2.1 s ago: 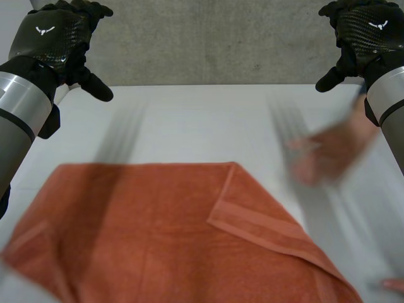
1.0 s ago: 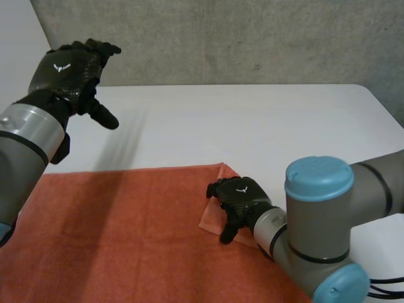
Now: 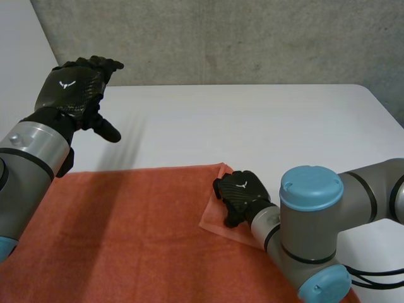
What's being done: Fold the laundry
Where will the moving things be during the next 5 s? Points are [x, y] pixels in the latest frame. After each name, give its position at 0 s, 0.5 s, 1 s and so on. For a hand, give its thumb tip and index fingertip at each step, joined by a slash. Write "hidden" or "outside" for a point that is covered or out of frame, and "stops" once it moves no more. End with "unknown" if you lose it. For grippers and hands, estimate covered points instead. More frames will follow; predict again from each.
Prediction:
orange towel: [160, 243] [160, 243] [160, 243] [162, 242] [165, 240] [159, 250] [163, 250] [172, 247] [173, 245] [175, 244] [179, 239]
left black-gloved robot hand: [118, 139]/[122, 66] [118, 140]/[123, 68] [119, 142]/[124, 70] [112, 154]/[119, 89] [100, 174]/[111, 118] [102, 187]/[118, 137] [114, 196]/[134, 151] [94, 194]/[111, 158] [92, 191]/[107, 159] [91, 188]/[102, 159] [92, 188]/[98, 168]
right black-gloved robot hand: [228, 225]/[219, 198] [228, 226]/[219, 198] [227, 227]/[219, 198] [235, 207]/[228, 183] [247, 171]/[242, 160] [256, 222]/[247, 215] [269, 202]/[261, 194] [285, 175]/[278, 167] [292, 171]/[285, 161] [299, 167]/[292, 155] [303, 153]/[294, 134]

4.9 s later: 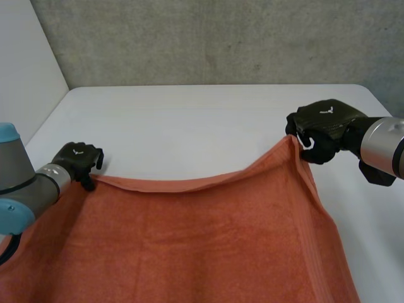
orange towel: [178, 240] [183, 235] [170, 192] [148, 162] [126, 131] [149, 142] [185, 173] [200, 142] [206, 127] [204, 146] [202, 146]
left black-gloved robot hand: [92, 189]/[99, 167] [92, 184]/[95, 173] [74, 90]/[78, 80] [65, 68]/[67, 52] [56, 45]/[56, 25] [66, 77]/[70, 60] [102, 160]/[108, 145] [100, 152]/[107, 137] [95, 150]/[101, 135] [95, 180]/[100, 166] [92, 184]/[98, 169]
right black-gloved robot hand: [302, 155]/[294, 137] [304, 143]/[295, 121] [332, 63]/[324, 49] [267, 109]/[252, 77] [202, 155]/[179, 105] [245, 119]/[235, 100] [288, 165]/[278, 152] [294, 149]/[285, 135] [294, 151]/[290, 133] [302, 177]/[306, 161] [312, 165]/[316, 157]

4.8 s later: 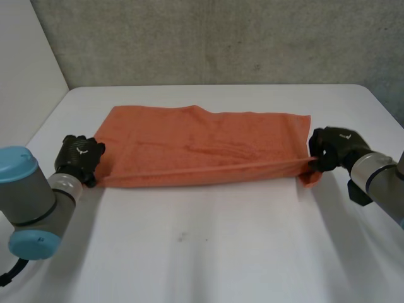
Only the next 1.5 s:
right black-gloved robot hand: [311, 165]/[314, 157] [315, 165]/[319, 157] [319, 165]/[323, 157] [324, 165]/[327, 157]

